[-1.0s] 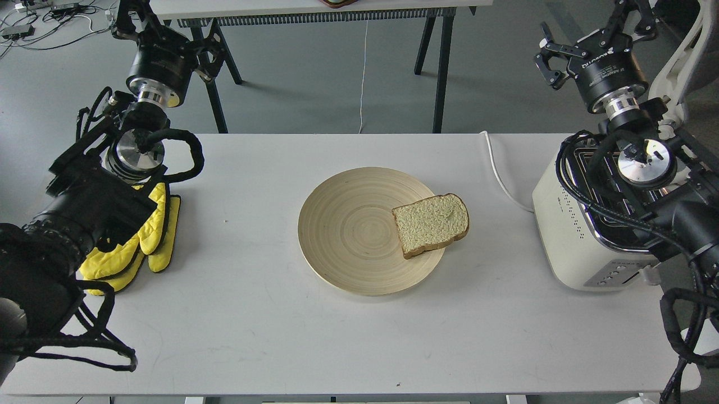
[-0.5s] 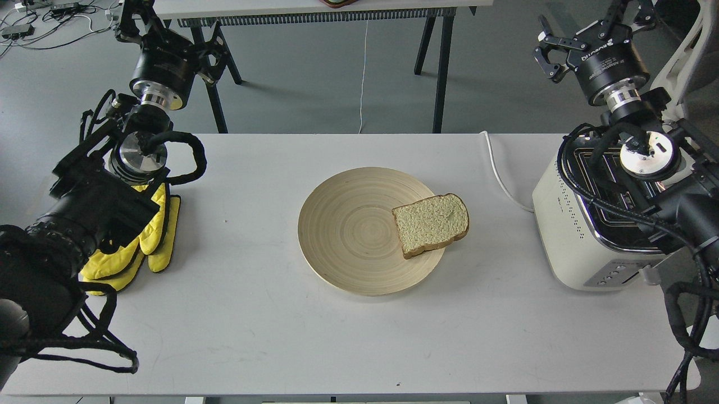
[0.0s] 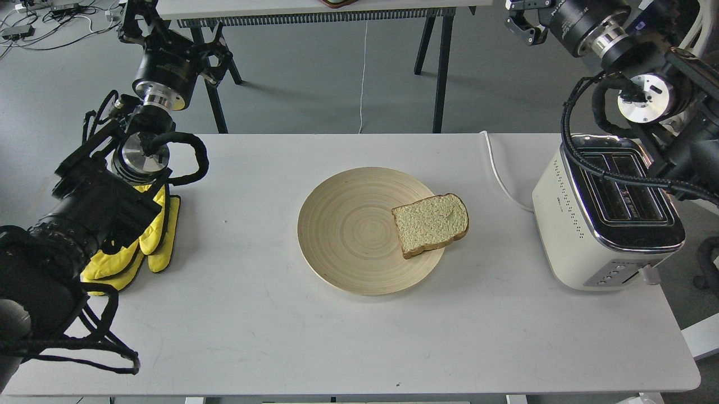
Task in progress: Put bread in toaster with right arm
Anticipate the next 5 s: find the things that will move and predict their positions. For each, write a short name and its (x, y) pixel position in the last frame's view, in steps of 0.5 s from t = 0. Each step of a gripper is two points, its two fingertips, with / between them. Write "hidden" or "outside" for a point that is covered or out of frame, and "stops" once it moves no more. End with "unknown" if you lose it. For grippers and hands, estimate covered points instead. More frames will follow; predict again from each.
slice of bread: (430, 224) (430, 224) (430, 224) (430, 224) (430, 224) (430, 224) (429, 225) (425, 228) (442, 175) (505, 89) (590, 93)
robot's right gripper: outside (431, 22)/(454, 56) (423, 131)/(454, 140) (432, 180)/(462, 186) (450, 199)/(478, 203) (448, 203)/(467, 207) (448, 208)/(461, 209) (457, 212)/(457, 212) (461, 155)/(461, 155) (551, 54)/(551, 54) (634, 49)/(634, 49)

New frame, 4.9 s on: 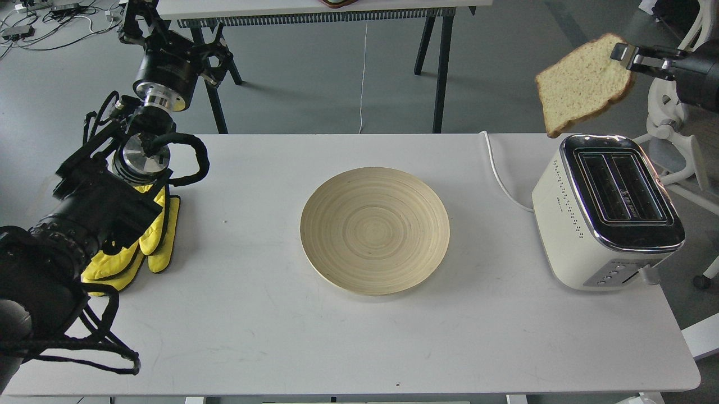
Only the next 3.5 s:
slice of bread: (582, 85) (629, 130) (647, 157) (640, 163) (630, 177) (617, 184) stops
robot's right gripper: (627, 51)/(627, 51) (672, 94)/(672, 94) (689, 124)/(690, 124) (672, 135)/(673, 135) (631, 149)/(683, 147) (565, 48)/(592, 79) outside unknown

